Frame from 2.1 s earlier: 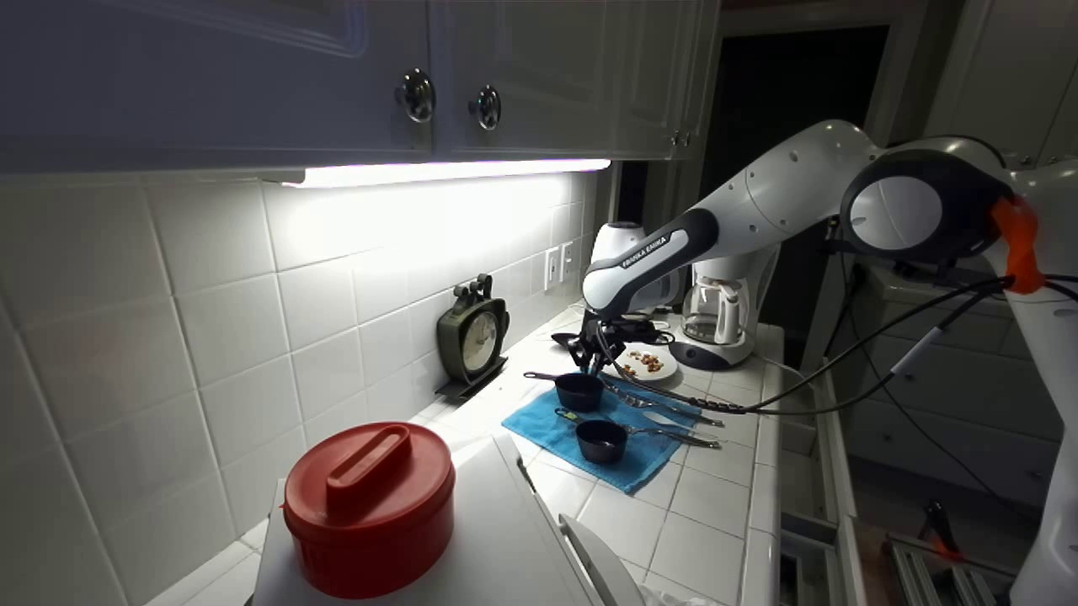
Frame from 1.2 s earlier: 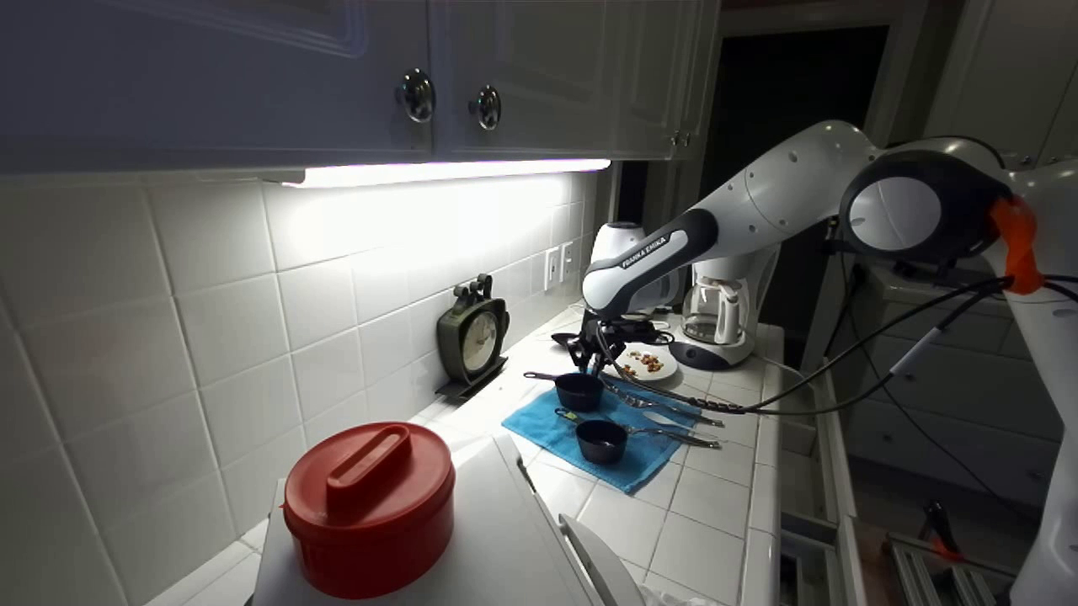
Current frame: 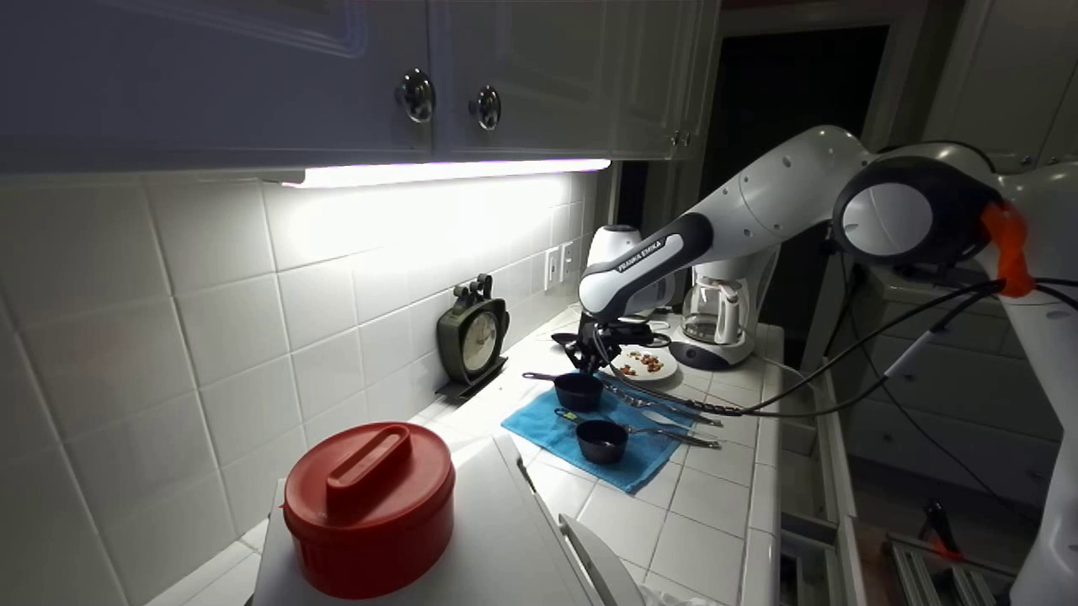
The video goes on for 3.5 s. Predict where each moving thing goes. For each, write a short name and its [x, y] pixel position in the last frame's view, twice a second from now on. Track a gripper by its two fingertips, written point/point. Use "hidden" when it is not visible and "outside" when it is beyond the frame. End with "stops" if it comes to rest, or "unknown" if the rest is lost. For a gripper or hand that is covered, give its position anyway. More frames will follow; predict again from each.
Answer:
gripper: [588, 380]/[585, 380] [588, 379]/[584, 379] [586, 376]/[583, 376] [587, 365]/[584, 365] [612, 357]/[609, 357] [643, 361]/[630, 362] [651, 358]/[619, 361] [664, 356]/[630, 362]

